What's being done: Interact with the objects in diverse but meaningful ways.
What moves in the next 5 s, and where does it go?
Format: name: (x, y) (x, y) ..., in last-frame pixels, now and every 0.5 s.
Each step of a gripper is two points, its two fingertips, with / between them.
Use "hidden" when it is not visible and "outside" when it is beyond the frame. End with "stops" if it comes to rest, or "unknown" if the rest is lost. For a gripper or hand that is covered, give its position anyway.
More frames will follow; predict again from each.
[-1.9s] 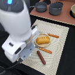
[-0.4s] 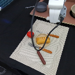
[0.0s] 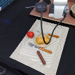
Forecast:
white toy fish: (55, 16) (54, 20) (51, 25) (51, 27) (51, 27) (51, 27) (51, 27) (51, 27) (51, 27) hidden hidden
gripper: (57, 16)/(57, 13) (55, 20)/(55, 18) (52, 25)/(52, 22) (52, 26)/(52, 20) (57, 15)/(57, 8) (60, 6)/(59, 0) (57, 11)/(57, 4) (53, 18)/(54, 10) (47, 26)/(50, 18) (45, 31)/(48, 23) (46, 34)/(48, 25)

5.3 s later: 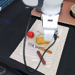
yellow toy bread loaf: (43, 40) (43, 40) (43, 40) (43, 40) (43, 40) (43, 40) (43, 40) (44, 40) (41, 35) (36, 33) (31, 35)
gripper: (46, 37)/(46, 28) (46, 42)/(43, 33) (45, 43)/(43, 34) (46, 42)/(43, 33) (45, 43)/(43, 34) (45, 43)/(43, 34) (44, 41)/(43, 36) (45, 41)/(43, 36) (45, 36)/(44, 30) (39, 33)/(38, 27) (30, 40)/(30, 33)

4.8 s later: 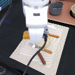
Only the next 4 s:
yellow toy bread loaf: (31, 35) hidden hidden hidden hidden hidden hidden (24, 55) (24, 55)
gripper: (34, 36)/(34, 29) (25, 47)/(26, 40) (22, 54)/(23, 46) (23, 54)/(24, 47) (24, 54)/(25, 47) (24, 56)/(25, 49) (23, 59)/(25, 48) (20, 59)/(23, 45) (20, 50)/(23, 35)

